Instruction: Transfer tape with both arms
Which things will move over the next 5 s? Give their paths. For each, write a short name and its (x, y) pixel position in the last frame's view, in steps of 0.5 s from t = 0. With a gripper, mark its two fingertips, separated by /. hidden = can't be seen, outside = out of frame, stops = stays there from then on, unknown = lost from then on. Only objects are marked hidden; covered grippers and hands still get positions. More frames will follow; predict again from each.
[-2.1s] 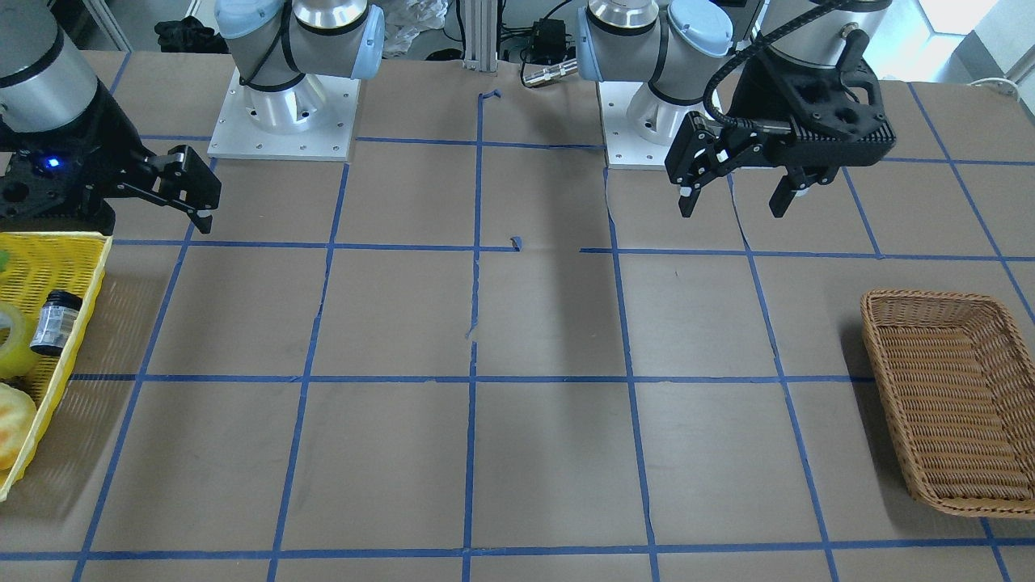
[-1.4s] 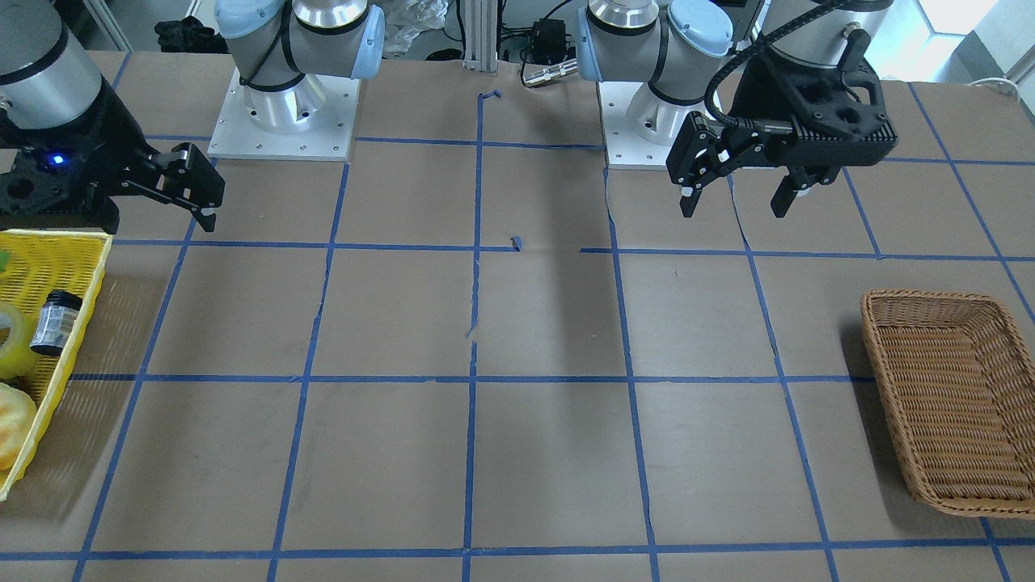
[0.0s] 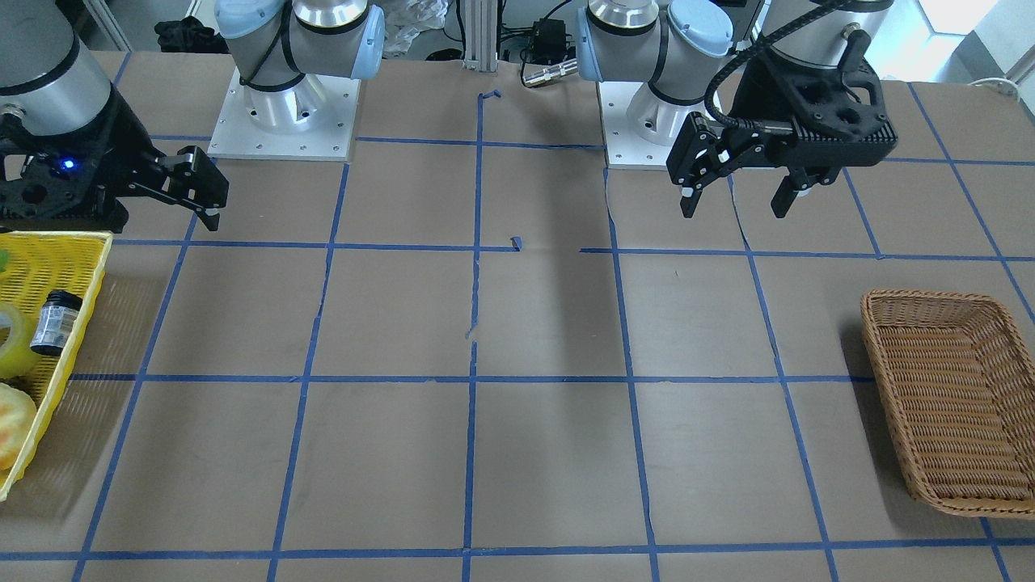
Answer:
robot's right gripper: (213, 223)/(127, 225) (224, 221)/(139, 223) (250, 212)/(166, 216) (266, 208)/(184, 213) (228, 224)/(142, 229) (35, 269)/outside (12, 303)/outside (43, 298)/outside (37, 303)/outside (27, 300)/outside (30, 295)/outside

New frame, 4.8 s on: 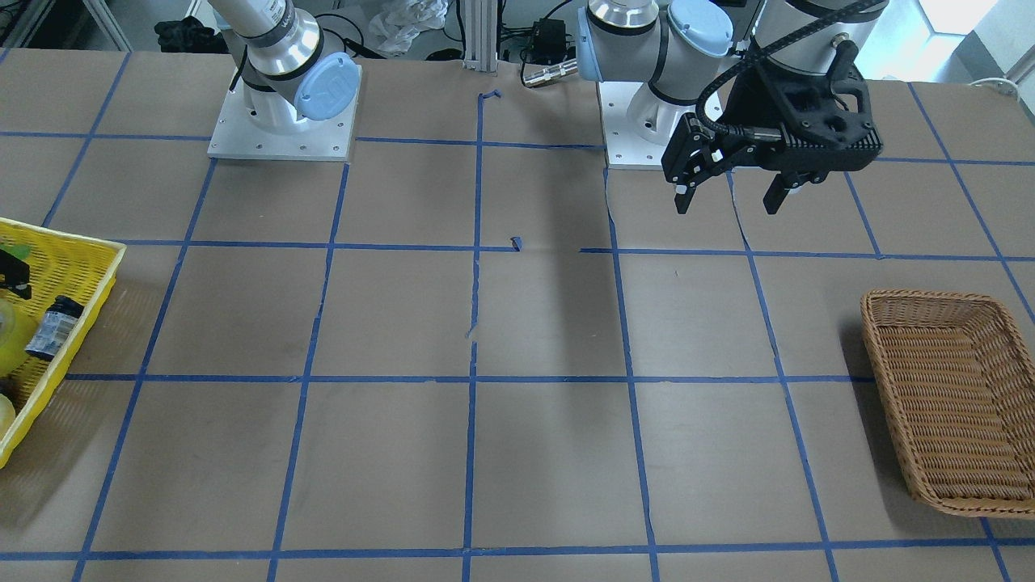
yellow tape roll: (3, 336) (5, 335) hidden hidden hidden hidden (357, 406) (406, 409) (457, 413) (470, 411) (472, 406)
robot's left gripper: (764, 209)/(682, 209) (764, 210)/(682, 210) (764, 210)/(682, 211) (765, 211)/(684, 211) (767, 210)/(685, 211) (769, 209)/(687, 210) (770, 209)/(688, 210) (773, 208)/(692, 210) (773, 209)/(691, 210) (763, 229)/(684, 231) (728, 301)/(652, 302)
robot's right gripper: (27, 294)/outside (38, 306)/outside (39, 320)/outside (12, 320)/outside (9, 306)/outside (168, 341)/(150, 343) (391, 387)/(375, 385) (484, 418)/(470, 414) (513, 410)/(490, 404) (498, 406)/(433, 393) (316, 349)/(238, 337)

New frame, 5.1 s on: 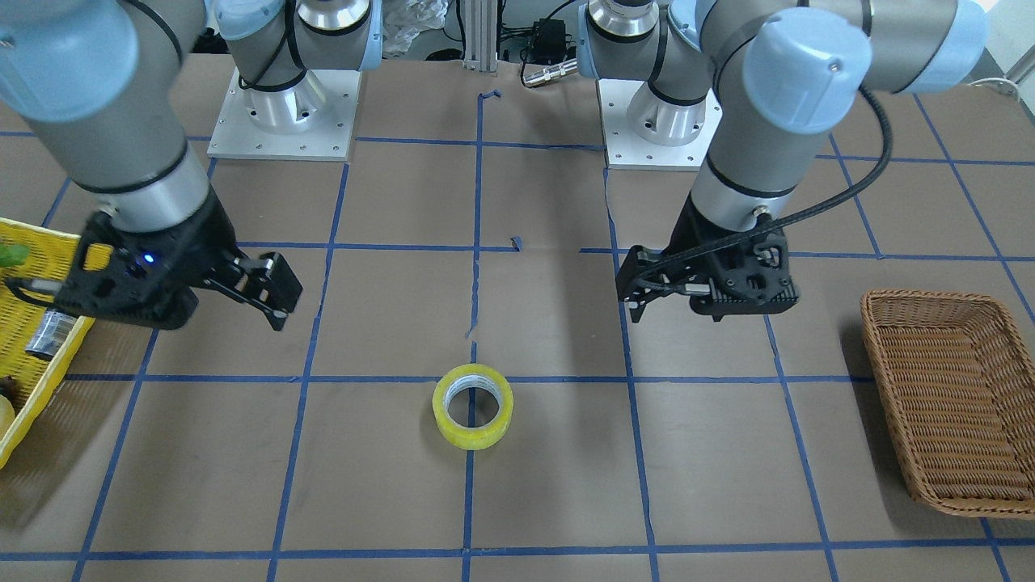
yellow tape roll: (472, 406) (472, 409) (483, 411) (515, 412) (546, 414) (690, 399) (849, 382) (987, 369) (977, 384) (968, 399) (959, 412)
robot's left gripper: (712, 314)/(637, 315) (593, 389)/(526, 391) (528, 402)/(470, 404) (513, 407)/(482, 408) (574, 411)/(560, 413) (798, 394)/(782, 393) (1017, 368)/(999, 364) outside/(1026, 380) (1020, 401)/(1005, 396) outside/(987, 394) (994, 379)/(907, 359)
robot's right gripper: (290, 328)/(209, 315) (262, 247)/(182, 235) (282, 245)/(204, 236) (271, 254)/(195, 243) (259, 257)/(180, 247) (276, 238)/(198, 232) (296, 260)/(222, 255) (295, 267)/(222, 262) (284, 280)/(210, 274) (287, 255)/(213, 248) (273, 249)/(196, 241)

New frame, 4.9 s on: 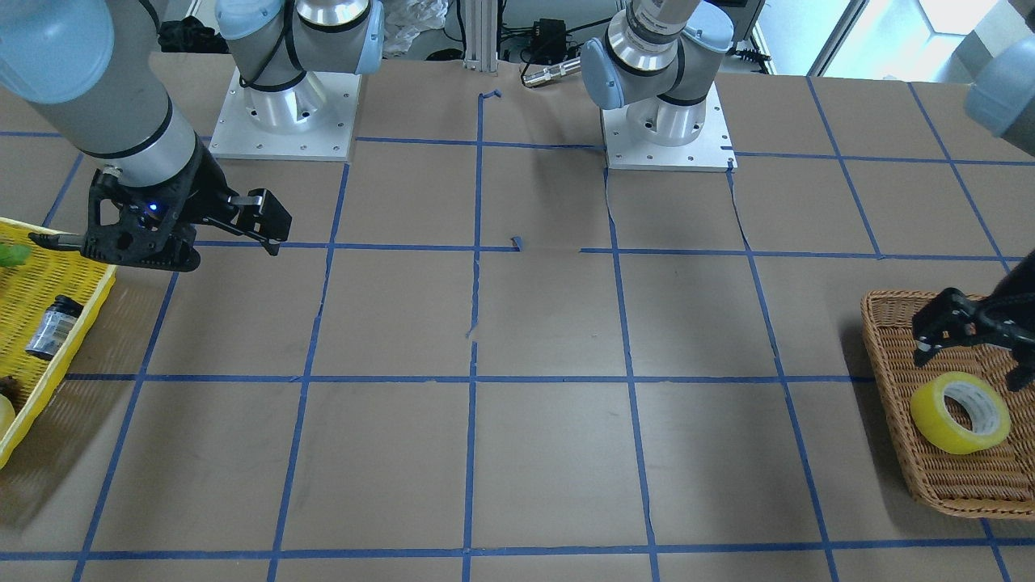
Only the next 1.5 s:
robot's left gripper: (1008, 384)/(921, 363) (851, 294)/(768, 291) (761, 205)/(681, 208) (735, 187)/(658, 192)
robot's right gripper: (274, 247)/(197, 239) (273, 272)/(197, 265) (269, 252)/(190, 245) (266, 205)/(184, 198)

